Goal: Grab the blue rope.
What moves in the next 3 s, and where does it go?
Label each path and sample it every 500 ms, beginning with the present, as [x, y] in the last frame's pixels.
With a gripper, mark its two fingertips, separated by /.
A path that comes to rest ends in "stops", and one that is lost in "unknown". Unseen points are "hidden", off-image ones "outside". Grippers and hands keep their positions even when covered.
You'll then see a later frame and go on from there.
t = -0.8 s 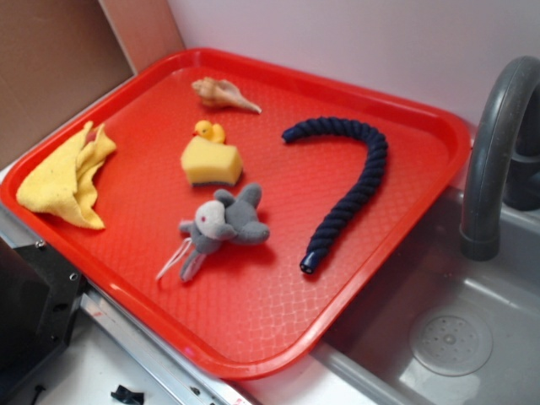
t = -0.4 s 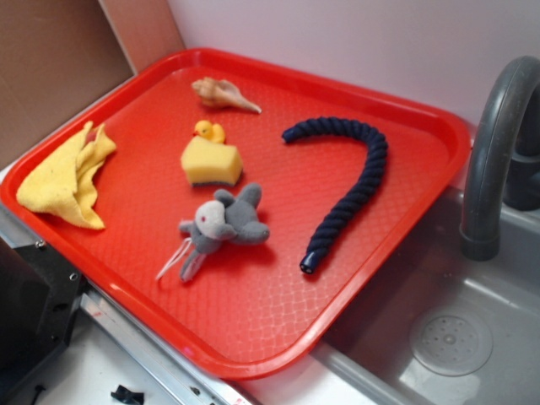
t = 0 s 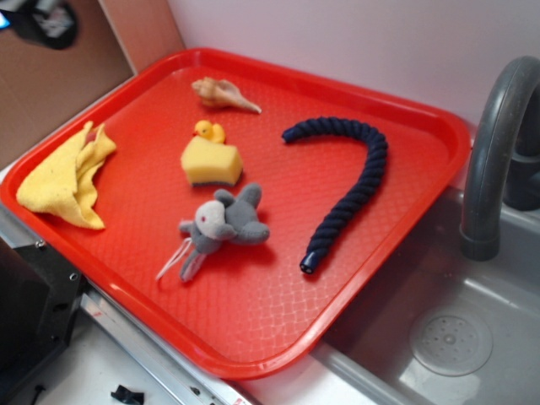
dark blue rope: [364, 181] [364, 181] [364, 181] [364, 181] [359, 179] [323, 152] [175, 46]
black robot gripper: outside [204, 105]/[262, 118] [276, 143]/[332, 159] [329, 167]/[379, 184] [348, 170]/[373, 181] [316, 141]/[336, 147] [171, 24]/[192, 29]

